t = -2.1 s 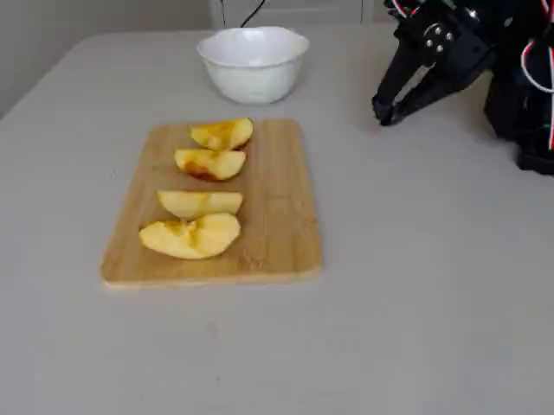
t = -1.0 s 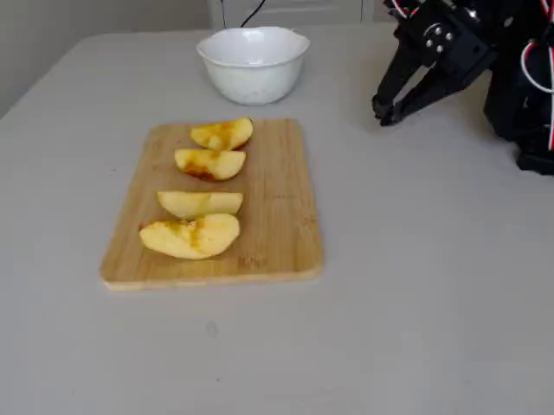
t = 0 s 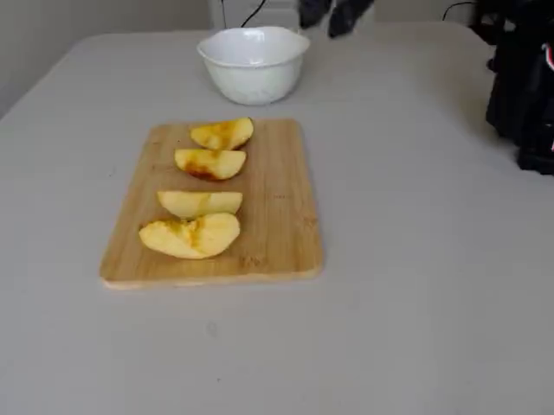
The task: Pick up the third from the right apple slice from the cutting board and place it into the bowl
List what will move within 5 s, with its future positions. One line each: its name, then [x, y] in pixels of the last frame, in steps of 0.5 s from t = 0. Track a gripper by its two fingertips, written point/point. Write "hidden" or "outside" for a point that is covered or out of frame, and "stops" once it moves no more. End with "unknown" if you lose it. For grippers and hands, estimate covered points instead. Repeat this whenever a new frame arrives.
pale apple slice with red skin: [200, 204] [200, 204] [200, 204] [209, 198] [212, 149] [200, 43] hidden hidden hidden hidden hidden
black robot gripper: [306, 27]/[334, 36] [221, 137]/[260, 122] [190, 204]/[233, 178] [190, 213]/[225, 185] [198, 207]/[222, 178] outside outside outside outside outside outside

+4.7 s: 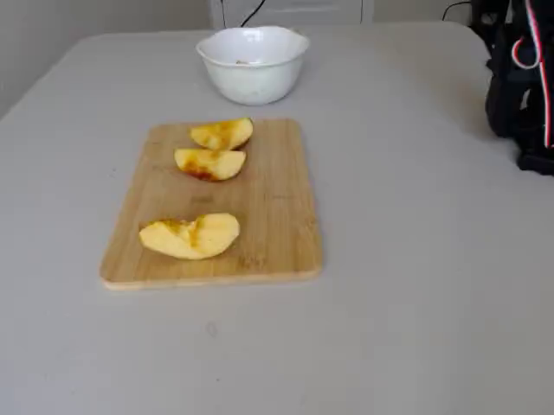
black robot gripper: outside outside [381, 73]/[386, 82] [378, 101]/[384, 109] [375, 119]/[382, 127] stops

